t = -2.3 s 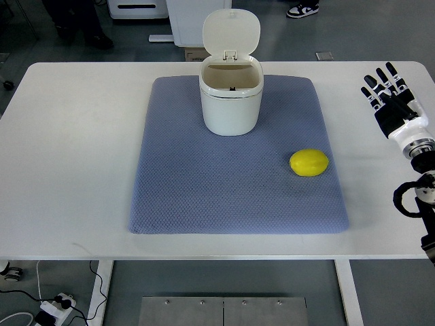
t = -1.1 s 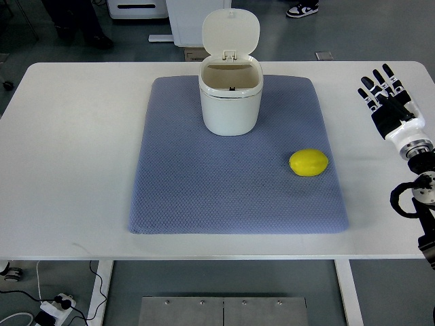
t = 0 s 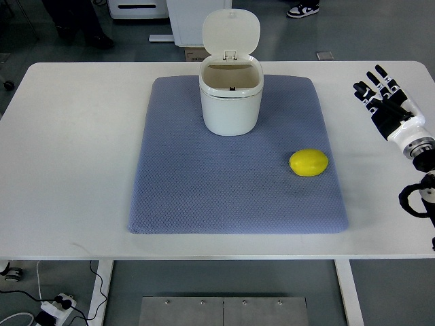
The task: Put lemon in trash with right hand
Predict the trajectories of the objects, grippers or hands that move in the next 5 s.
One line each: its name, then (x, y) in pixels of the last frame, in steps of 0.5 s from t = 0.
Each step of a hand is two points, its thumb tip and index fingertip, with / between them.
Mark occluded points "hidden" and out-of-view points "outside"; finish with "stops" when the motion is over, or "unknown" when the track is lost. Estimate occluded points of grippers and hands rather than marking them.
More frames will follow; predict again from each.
black and white robot hand: (355, 85)/(377, 67) (363, 76)/(382, 47) (365, 93)/(377, 53) (377, 90)/(385, 42) (390, 80)/(392, 27) (375, 100)/(358, 43) (360, 108)/(335, 51) (348, 123)/(322, 72) (337, 144)/(308, 99) (332, 157)/(301, 119) (318, 163)/(289, 124)

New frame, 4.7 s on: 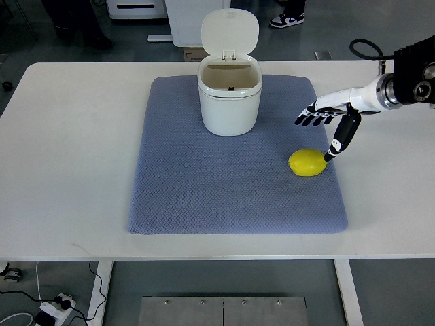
yellow lemon: (309, 162) (309, 162) (309, 162) (309, 162) (309, 162) (307, 163) (310, 149) (302, 98) (275, 61) (245, 46) (241, 46)
black and white robot hand: (326, 159)/(296, 123) (312, 166)/(284, 124) (312, 173)/(285, 131) (311, 179)/(285, 138) (310, 178)/(287, 147) (308, 175)/(289, 154) (308, 160)/(292, 141) (298, 109)/(286, 88) (270, 71)/(260, 48) (239, 55)/(231, 31) (233, 53)/(226, 30)

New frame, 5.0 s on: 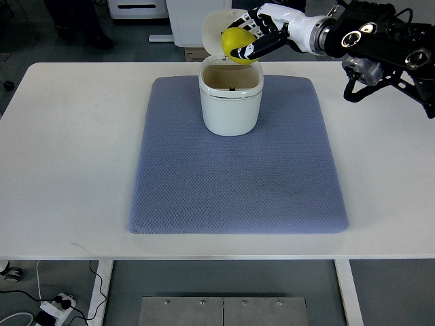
yellow lemon: (241, 46) (237, 55) (235, 66) (236, 68) (236, 67) hidden hidden hidden hidden hidden hidden
black and white robot hand: (232, 53)/(226, 30) (228, 62)/(224, 40) (226, 71)/(224, 50) (227, 74)/(225, 53) (226, 73)/(225, 51) (226, 79)/(224, 49) (235, 70)/(223, 55) (249, 61)/(237, 47) (281, 50)/(271, 35) (315, 48)/(323, 18) (339, 50)/(366, 15)

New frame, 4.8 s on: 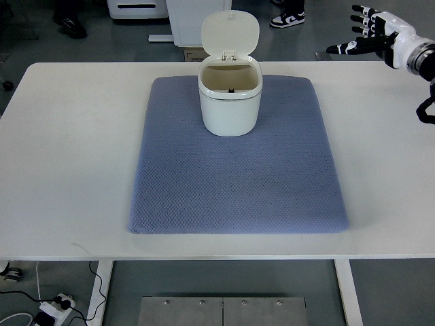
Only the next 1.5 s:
black and white robot hand: (328, 50)/(353, 7) (351, 51)/(380, 23) (351, 53)/(376, 34) (351, 54)/(374, 41)

